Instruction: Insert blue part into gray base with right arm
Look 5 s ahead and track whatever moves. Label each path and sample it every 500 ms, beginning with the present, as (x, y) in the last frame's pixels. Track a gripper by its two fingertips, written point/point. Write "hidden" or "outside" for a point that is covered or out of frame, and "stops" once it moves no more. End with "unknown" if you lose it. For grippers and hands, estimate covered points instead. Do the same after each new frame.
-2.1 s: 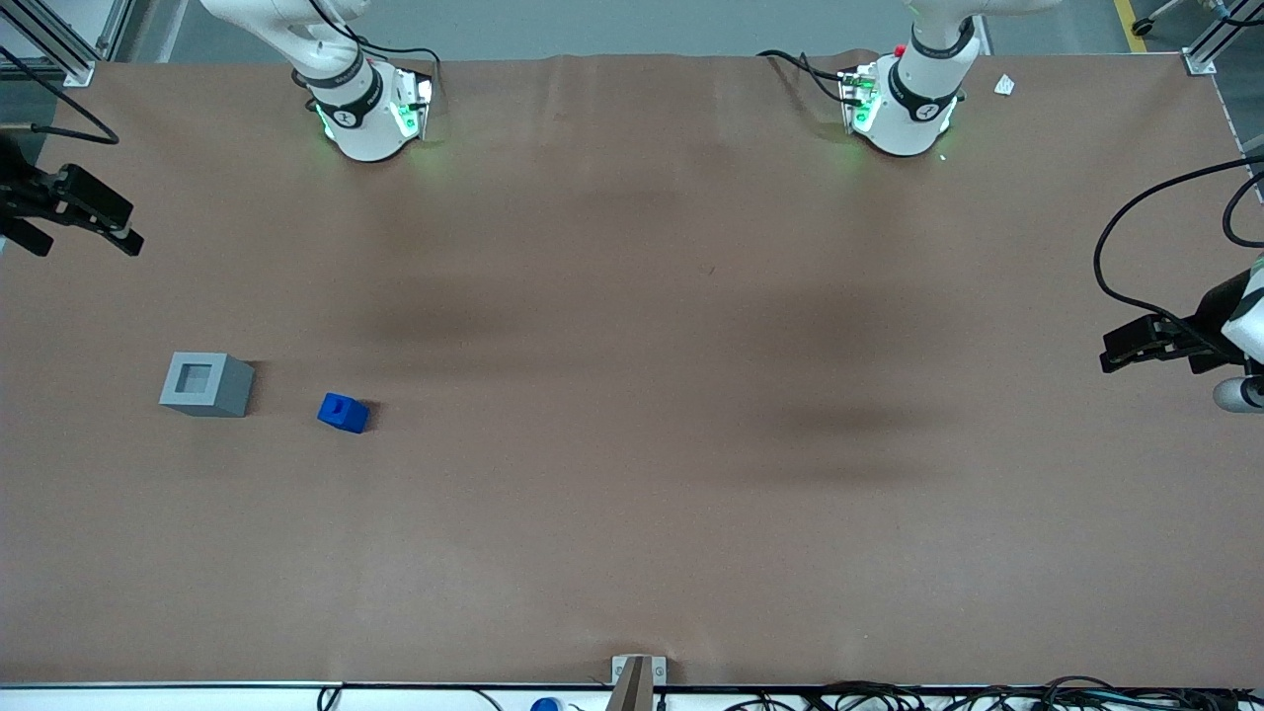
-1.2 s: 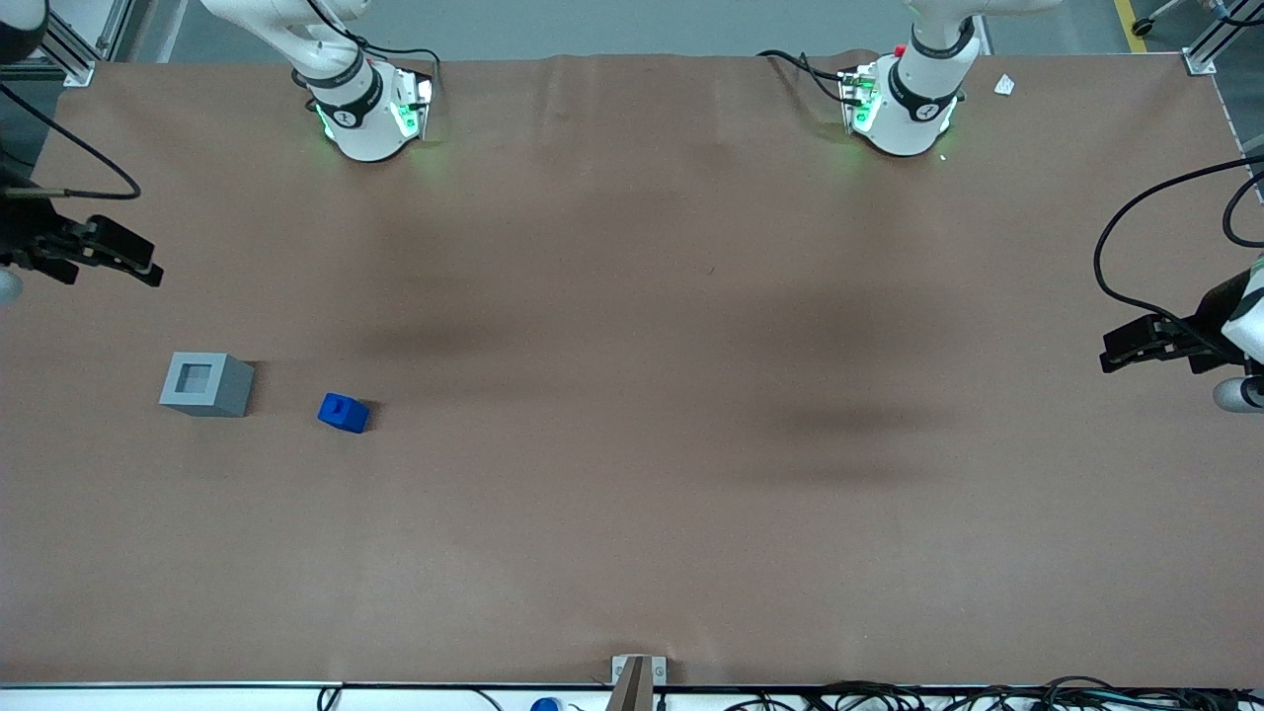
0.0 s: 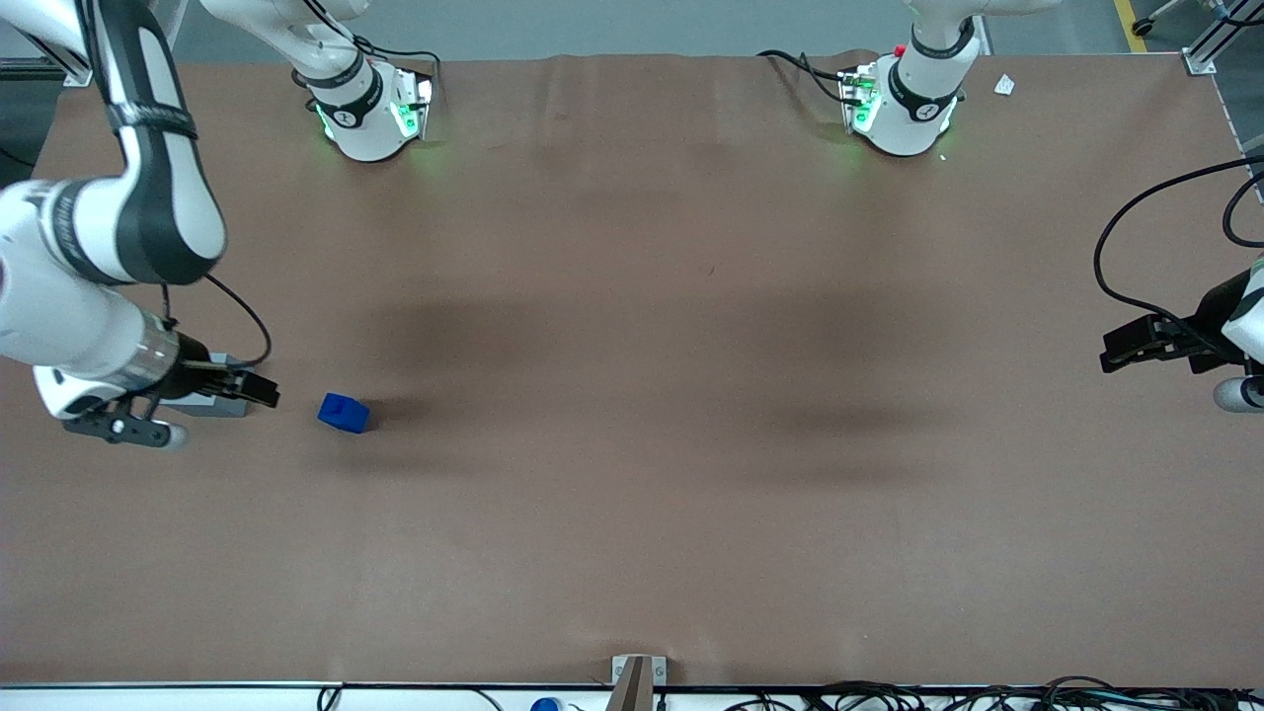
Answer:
blue block part: (344, 413) (344, 413) (344, 413) (344, 413) (344, 413) (335, 412) (315, 409) (264, 391) (210, 378) (188, 367) (173, 366)
left gripper: (278, 391)/(275, 407) (335, 407)/(329, 425) (354, 409)/(348, 427) (358, 407)/(352, 426) (355, 405)/(349, 424) (345, 404)/(339, 421) (324, 401)/(319, 419) (270, 383)/(264, 401) (214, 370)/(210, 388) (190, 359)/(186, 375) (175, 357)/(171, 372)

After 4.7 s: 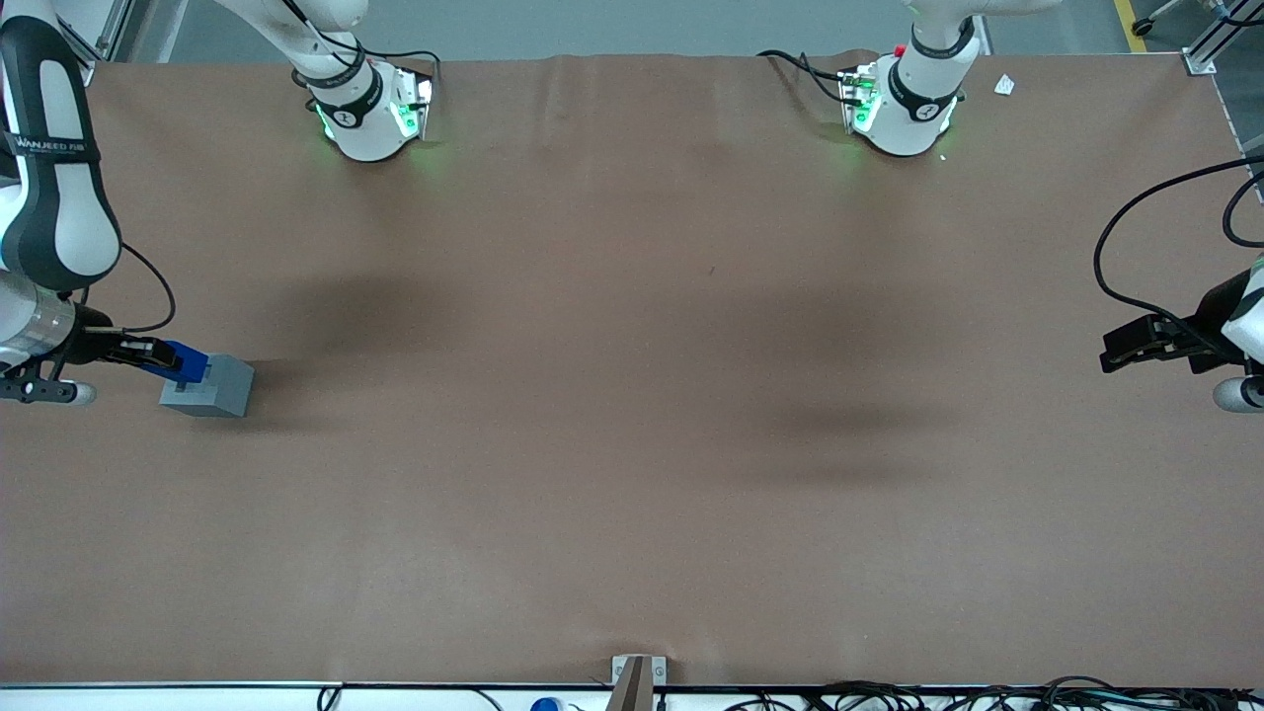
left gripper: (182, 355)/(178, 371) (171, 357)/(167, 373) (177, 357)/(173, 373) (181, 361)/(177, 377) (183, 363)/(179, 379) (185, 364)/(181, 380) (187, 365)/(183, 383) (189, 364)/(185, 385) (182, 361)/(178, 378) (183, 340)/(179, 355) (184, 318)/(180, 332)

